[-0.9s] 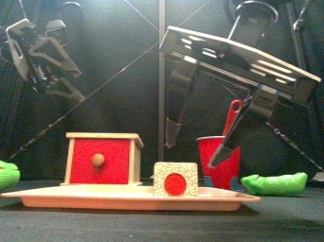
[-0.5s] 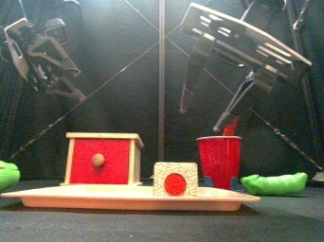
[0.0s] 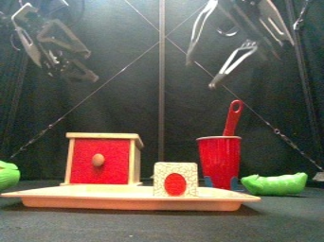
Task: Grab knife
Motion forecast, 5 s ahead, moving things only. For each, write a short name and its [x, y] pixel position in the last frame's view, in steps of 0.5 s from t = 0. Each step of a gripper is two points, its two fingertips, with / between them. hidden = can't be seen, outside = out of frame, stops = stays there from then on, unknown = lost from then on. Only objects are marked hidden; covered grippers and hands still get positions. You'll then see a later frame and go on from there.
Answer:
robot's left gripper: [97, 76]/[88, 55] [98, 77]/[89, 57] [98, 79]/[90, 60] [98, 80]/[90, 61] [97, 83]/[90, 64] stops
robot's right gripper: [186, 62]/[215, 89] [196, 25]/[216, 54] [208, 37]/[229, 57] [210, 52]/[230, 66] [214, 78]/[228, 87] [221, 100]/[226, 100] [226, 115]/[226, 111] [231, 119]/[229, 115] [230, 121]/[228, 115] stops

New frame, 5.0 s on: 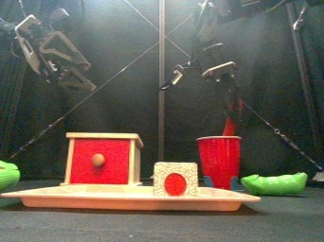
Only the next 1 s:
robot's right gripper: [229, 121]/[227, 116] [225, 119]/[225, 117] [218, 114]/[219, 114]

